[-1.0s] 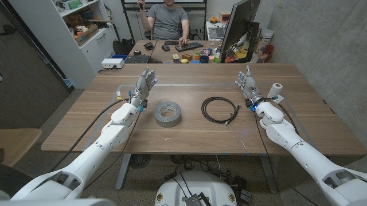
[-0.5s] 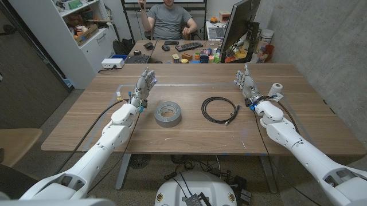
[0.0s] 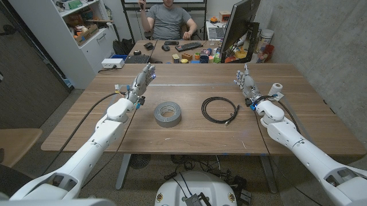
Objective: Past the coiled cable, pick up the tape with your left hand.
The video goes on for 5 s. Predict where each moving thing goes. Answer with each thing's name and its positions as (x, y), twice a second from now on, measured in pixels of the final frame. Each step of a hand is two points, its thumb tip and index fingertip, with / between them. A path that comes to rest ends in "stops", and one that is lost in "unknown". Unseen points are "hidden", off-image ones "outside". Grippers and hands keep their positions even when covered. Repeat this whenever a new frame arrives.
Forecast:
gray duct tape roll: (168, 114) (168, 114) (168, 114) (168, 114) (168, 114) (168, 114) (168, 114) (167, 114) (170, 111) (170, 109) (161, 97)
left robot hand: (150, 64)/(155, 67) (154, 60)/(158, 62) (158, 68)/(164, 66) (165, 84)/(170, 79) (171, 100)/(176, 91) (173, 111)/(177, 101) (169, 115)/(173, 106) (165, 120)/(170, 111) (166, 122)/(169, 108) (169, 121)/(170, 107) (163, 109)/(162, 95)
right robot hand: (246, 64)/(238, 71) (245, 64)/(238, 71) (245, 63)/(237, 70) (245, 62)/(237, 69) (244, 62)/(237, 68) (244, 61)/(238, 67) (244, 60)/(238, 67) (244, 60)/(239, 66) (247, 59)/(240, 65) stops

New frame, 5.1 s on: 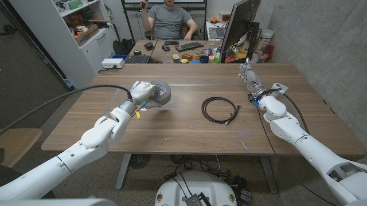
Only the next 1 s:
gray duct tape roll: (158, 93) (150, 64) (146, 36)
left robot hand: (161, 105)/(159, 92) (156, 78)/(151, 63) (154, 52)/(146, 36)

